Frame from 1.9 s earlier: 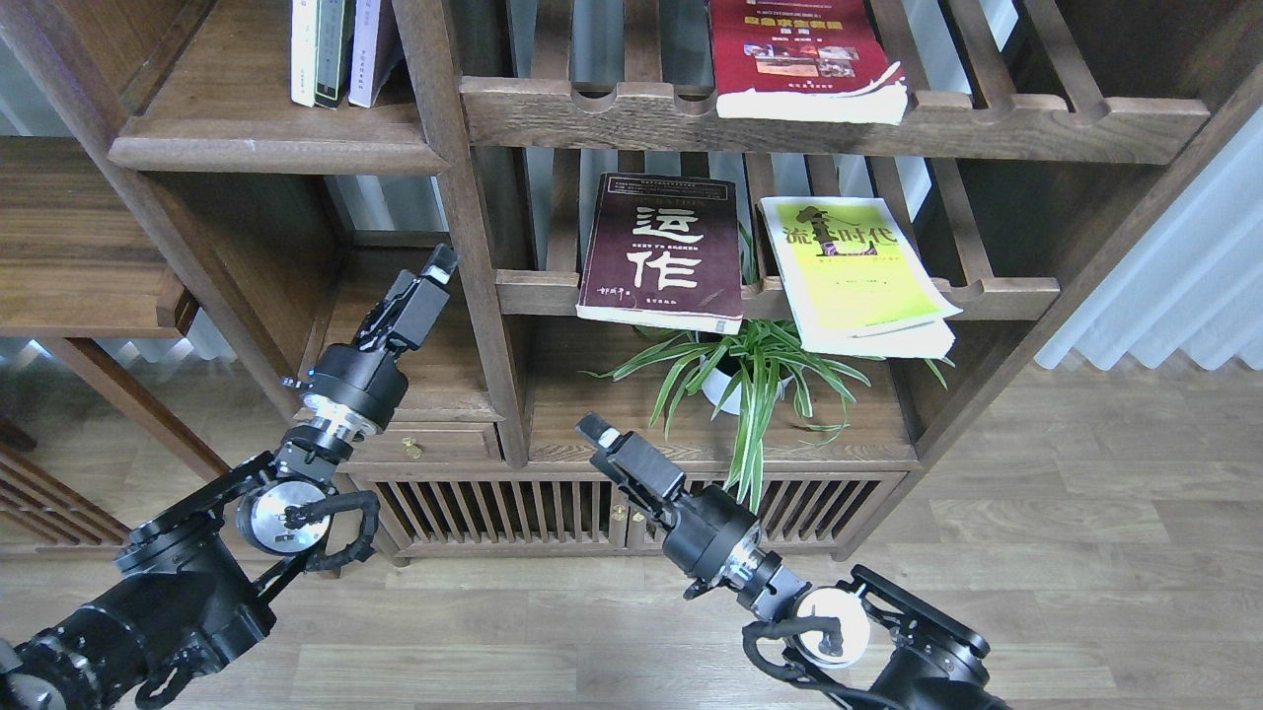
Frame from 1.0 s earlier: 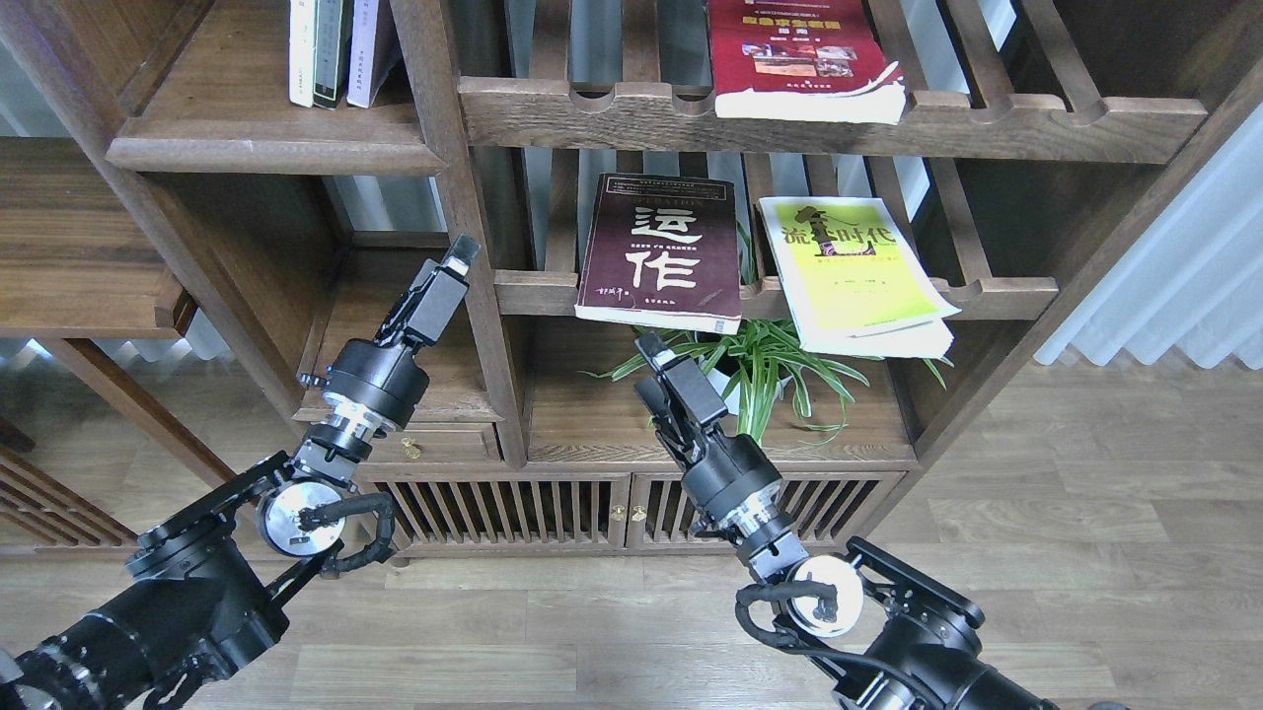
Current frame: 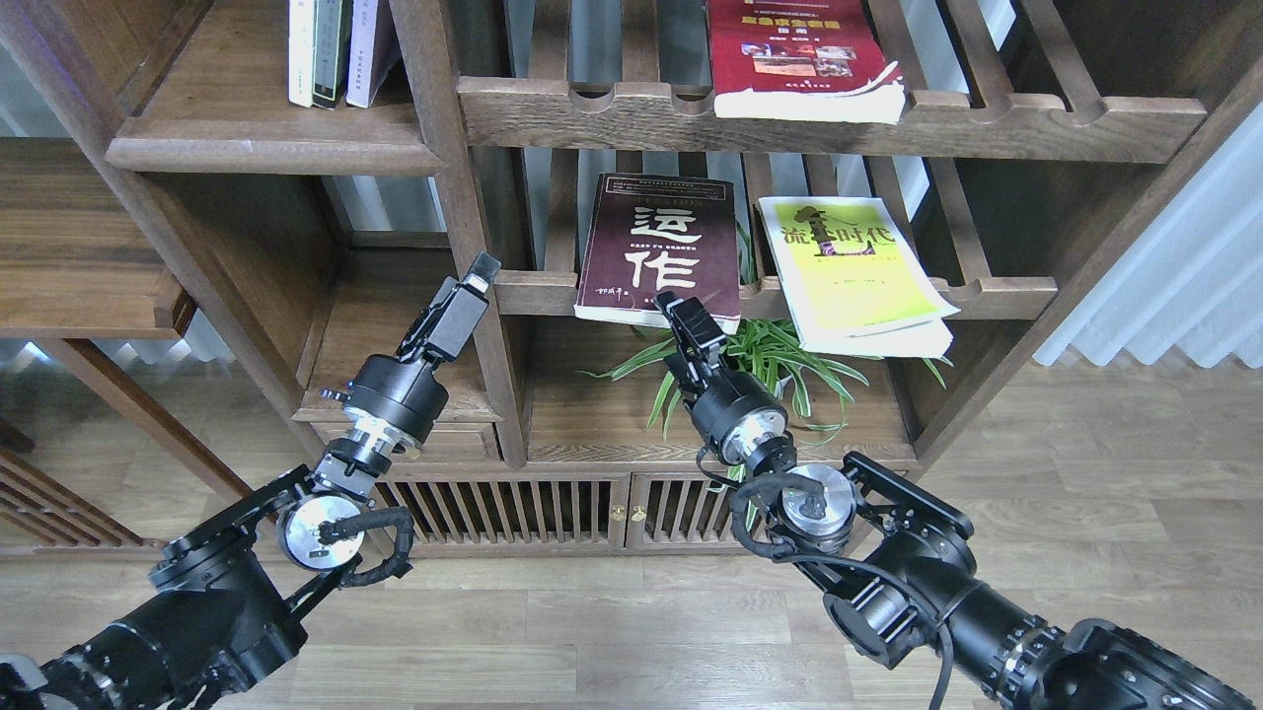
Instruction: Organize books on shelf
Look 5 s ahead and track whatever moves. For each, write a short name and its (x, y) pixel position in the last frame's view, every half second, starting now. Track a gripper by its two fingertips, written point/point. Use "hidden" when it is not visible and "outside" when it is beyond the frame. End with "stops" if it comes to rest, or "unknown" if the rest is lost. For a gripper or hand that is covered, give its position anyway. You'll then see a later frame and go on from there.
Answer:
maroon book with white characters: (661, 250) (661, 250) (661, 250) (661, 250) (661, 249) (663, 243) (625, 223) (653, 225) (666, 271) (662, 322) (624, 352)
robot's left gripper: (442, 245)/(517, 300) (439, 244)/(514, 298) (436, 246)/(511, 300) (435, 247)/(509, 300) (432, 247)/(507, 300) (434, 251)/(507, 304) (426, 278)/(499, 326) (425, 280)/(501, 323) (446, 294)/(517, 334) (454, 279)/(525, 325) (446, 304)/(513, 360)
robot's right gripper: (705, 318)/(637, 351) (723, 293)/(654, 321) (724, 294)/(658, 318) (715, 286)/(659, 306) (702, 289)/(674, 300) (696, 284)/(693, 285) (666, 259)/(663, 260) (674, 261)/(670, 262) (706, 303)/(702, 305) (703, 366)/(700, 368) (658, 403)/(654, 406)

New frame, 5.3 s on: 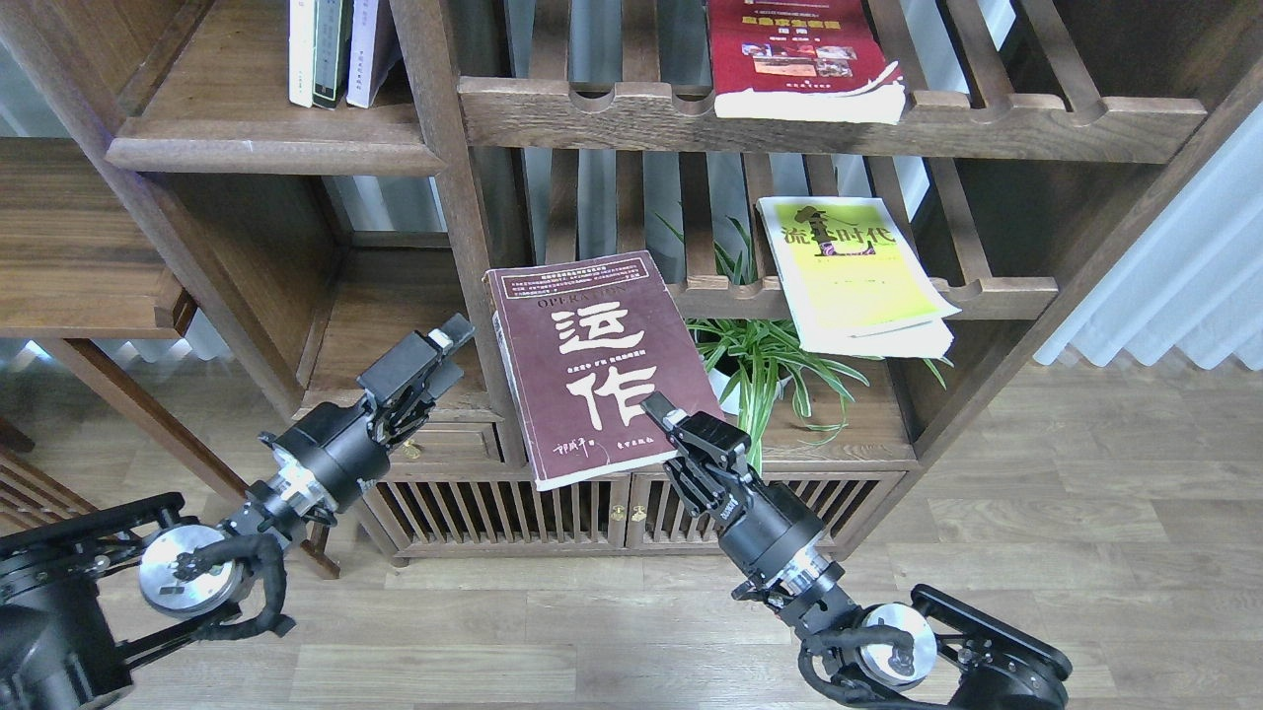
maroon book with white characters: (602, 367) (576, 378) (547, 390) (534, 414) (527, 413) (527, 410) (527, 408) (528, 416) (529, 407) (516, 355) (441, 274)
robot's left gripper: (442, 323)/(505, 384) (452, 345)/(512, 409) (463, 368)/(517, 428) (473, 383)/(521, 440) (487, 380)/(521, 419) (507, 391)/(514, 400) (512, 397)/(518, 405) (510, 402)/(515, 408) (513, 393)/(513, 393) (515, 345)/(515, 345) (439, 256)/(439, 256)
robot's right gripper: (647, 405)/(643, 407) (615, 410)/(611, 413) (595, 442)/(591, 446) (585, 445)/(581, 449) (581, 444)/(576, 448) (581, 443)/(576, 447) (596, 432)/(567, 459) (625, 417)/(566, 469) (694, 398)/(634, 439) (716, 399)/(654, 436) (715, 395)/(652, 430)

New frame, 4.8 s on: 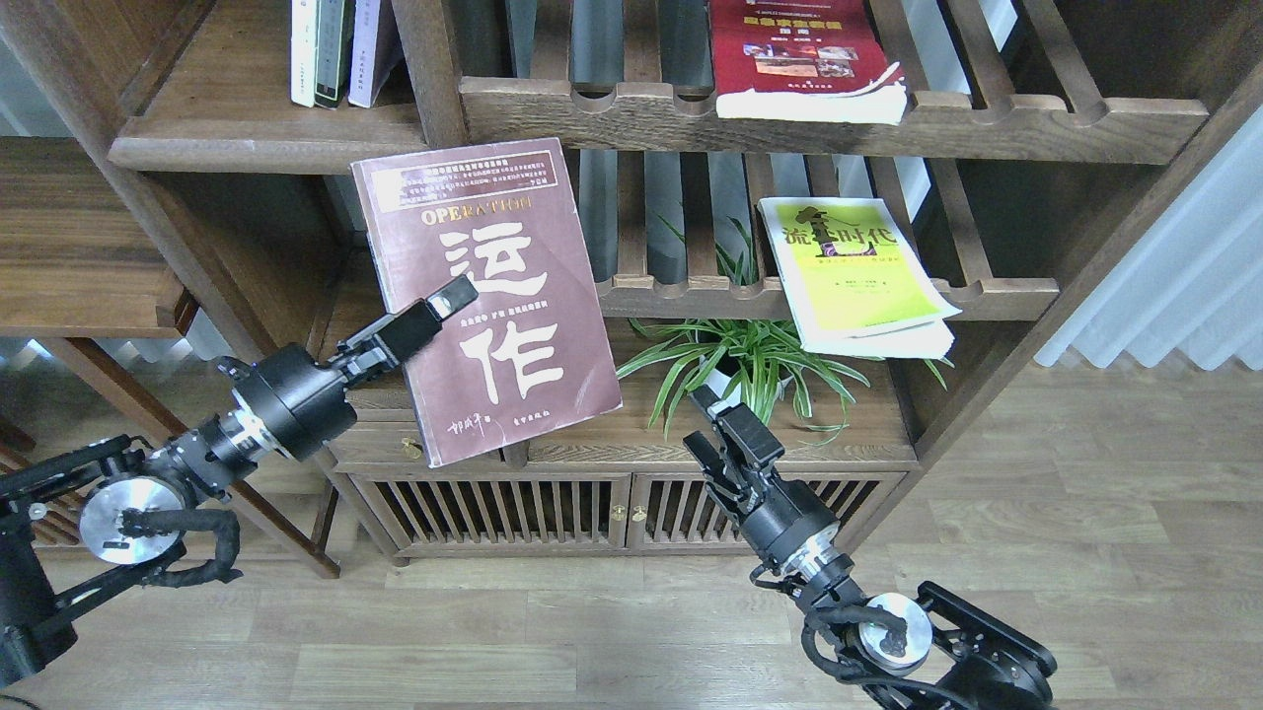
maroon book with white characters: (489, 300) (379, 241) (195, 86) (95, 10) hidden hidden hidden (221, 24) (217, 12) (246, 8) (250, 18)
robot's left gripper: (481, 296)/(481, 296) (345, 226)/(345, 226) (185, 82)/(185, 82) outside outside outside outside outside outside outside outside
robot's right gripper: (723, 401)/(661, 438) (706, 398)/(643, 435) (695, 406)/(632, 443) (681, 394)/(618, 433) (647, 389)/(580, 436) (630, 411)/(564, 463) (622, 442)/(558, 496) stops

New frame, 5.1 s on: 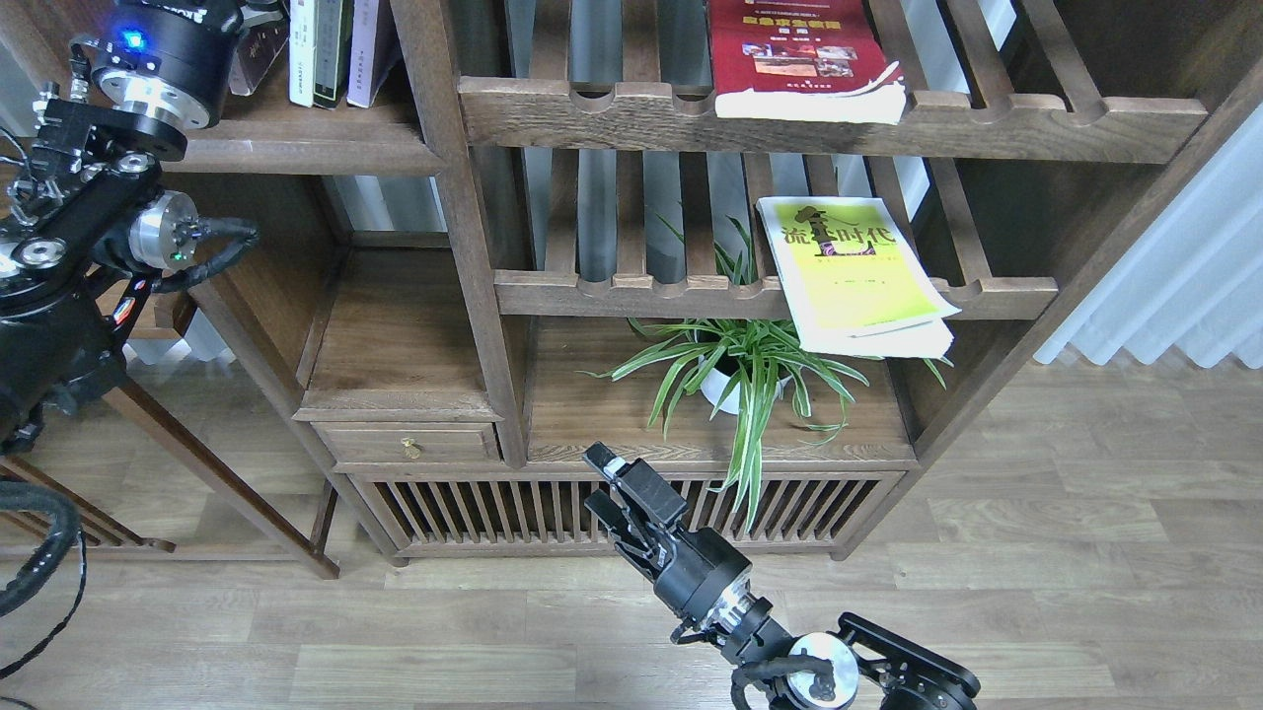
robot's right gripper: (623, 450)/(559, 504) (624, 448)/(560, 502) (626, 445)/(562, 498) (629, 446)/(566, 498) (636, 436)/(572, 487) (651, 411)/(585, 458) (651, 380)/(581, 424) (686, 336)/(613, 374) (709, 321)/(635, 354) (733, 321)/(658, 348) (742, 320)/(667, 346)

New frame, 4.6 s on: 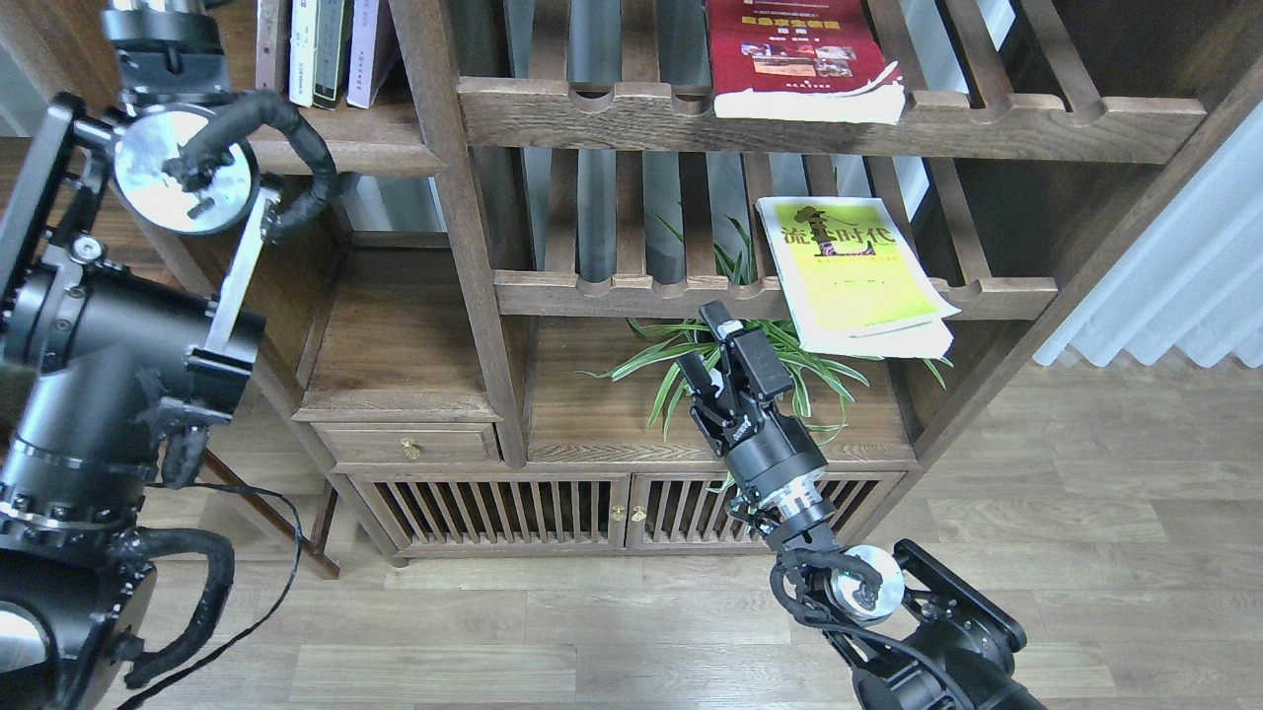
yellow and white book: (855, 274) (855, 274) (855, 274) (855, 274) (855, 274) (854, 274) (852, 273) (849, 272) (845, 271) (840, 274) (799, 294)
robot's left gripper: outside outside (488, 134)/(574, 195) (504, 235)/(594, 302) (549, 297)/(620, 375) (565, 318)/(631, 398) (570, 320)/(636, 402) (575, 325)/(641, 406) (581, 328)/(646, 410) (576, 324)/(642, 404) (512, 292)/(585, 359)
robot's right gripper: (735, 319)/(660, 346) (743, 323)/(668, 348) (791, 342)/(716, 359) (806, 338)/(731, 354) (859, 344)/(784, 357) (880, 322)/(805, 332) (904, 299)/(829, 306) (894, 309)/(845, 313) (901, 302)/(898, 302) (898, 288)/(895, 288) (868, 314)/(865, 314)

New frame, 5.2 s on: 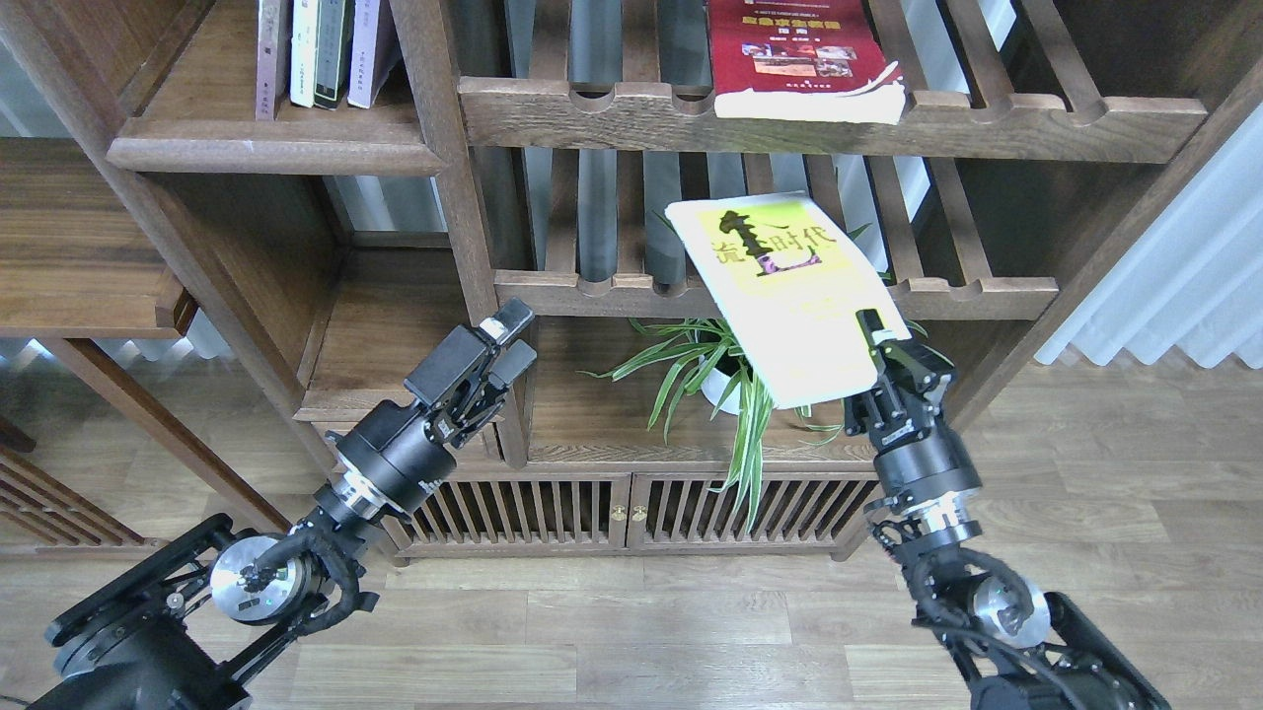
yellow and white book: (787, 298) (732, 317) (677, 337) (630, 355) (618, 366) (613, 370) (612, 369) (609, 367) stops
robot's left gripper: (506, 304)/(578, 369) (517, 315)/(589, 380) (535, 325)/(609, 383) (548, 327)/(622, 383) (554, 332)/(624, 385) (569, 339)/(626, 383) (575, 338)/(629, 380) (584, 337)/(625, 368) (595, 341)/(617, 358) (602, 348)/(610, 354) (602, 353)/(610, 359)
robot's right gripper: (840, 323)/(837, 323) (763, 356)/(760, 357) (726, 351)/(723, 352) (709, 361)/(705, 362) (692, 372)/(688, 374) (690, 371)/(687, 372) (689, 370)/(686, 371) stops

